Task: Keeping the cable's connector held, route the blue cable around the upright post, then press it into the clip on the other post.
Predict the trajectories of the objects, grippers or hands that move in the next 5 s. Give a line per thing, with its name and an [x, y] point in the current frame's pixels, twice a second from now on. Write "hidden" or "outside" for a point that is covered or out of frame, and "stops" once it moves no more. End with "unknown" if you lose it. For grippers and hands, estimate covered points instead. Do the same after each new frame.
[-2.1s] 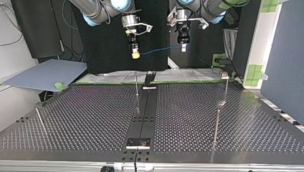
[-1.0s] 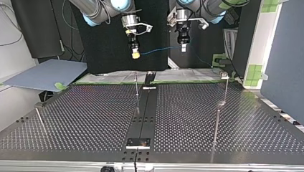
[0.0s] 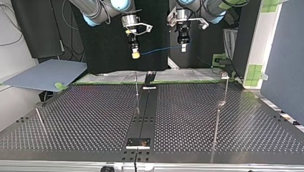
robot's left gripper: [183, 50] [183, 50] [183, 50] [183, 50] [183, 50] [183, 50] [183, 50] [183, 49] [181, 43] [178, 39] [183, 46]
robot's right gripper: [136, 55] [136, 55] [136, 55] [136, 55] [136, 55] [136, 55] [138, 53] [139, 52] [139, 52] [140, 52] [147, 57]

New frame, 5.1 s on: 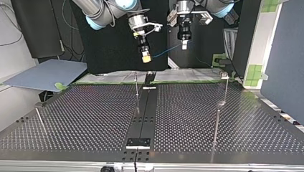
blue cable: [176, 47] [179, 54] [182, 60] [187, 70] [191, 80] [196, 91] [199, 105] [200, 118] [201, 119] [200, 117] [198, 114]
robot's left gripper: [184, 47] [193, 54] [202, 66] [212, 80] [229, 90] [238, 102] [244, 118] [252, 132] [255, 134] [246, 132] [233, 128]
robot's right gripper: [147, 58] [147, 69] [147, 71] [152, 77] [153, 86] [155, 95] [153, 109] [151, 122] [155, 121] [157, 118] [160, 114]

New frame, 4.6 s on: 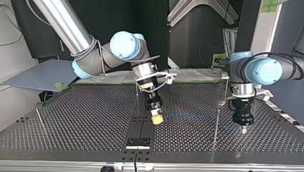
blue cable: [199, 116] [198, 114] [195, 112] [194, 111] [193, 111] [192, 108] [189, 106] [186, 102] [185, 100] [184, 97] [183, 95]
robot's left gripper: [244, 131] [231, 127] [226, 125] [224, 123] [226, 122] [225, 122] [223, 121] stops
robot's right gripper: [158, 117] [160, 112] [162, 103] [162, 100] [162, 96] [157, 86] [155, 75] [153, 69] [149, 61] [138, 57] [130, 58]

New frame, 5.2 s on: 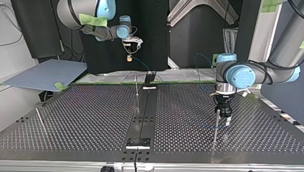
blue cable: [183, 95] [181, 94] [181, 93] [180, 91] [179, 90] [179, 90] [180, 89] [180, 89] [181, 89] stops
robot's left gripper: [223, 121] [223, 121] [223, 120] [223, 120] [223, 120] [222, 119] [223, 115] [223, 115] [223, 112] [228, 111] [233, 110]
robot's right gripper: [130, 58] [128, 54] [127, 54] [122, 57] [118, 59] [117, 56] [115, 59] [115, 61] [116, 61] stops

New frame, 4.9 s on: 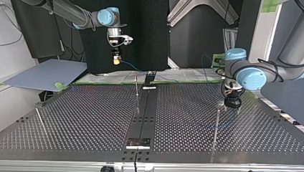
robot's left gripper: [233, 110] [230, 107] [229, 105] [235, 105] [230, 101] [230, 96] [231, 90] [239, 96] [239, 101] [222, 103] [227, 105]

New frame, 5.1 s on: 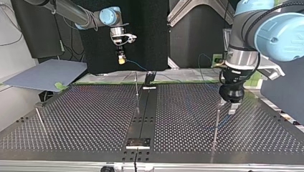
robot's left gripper: [228, 106] [230, 110] [230, 109] [228, 104] [229, 101] [236, 98] [239, 97] [237, 98] [219, 104] [202, 116] [202, 117]

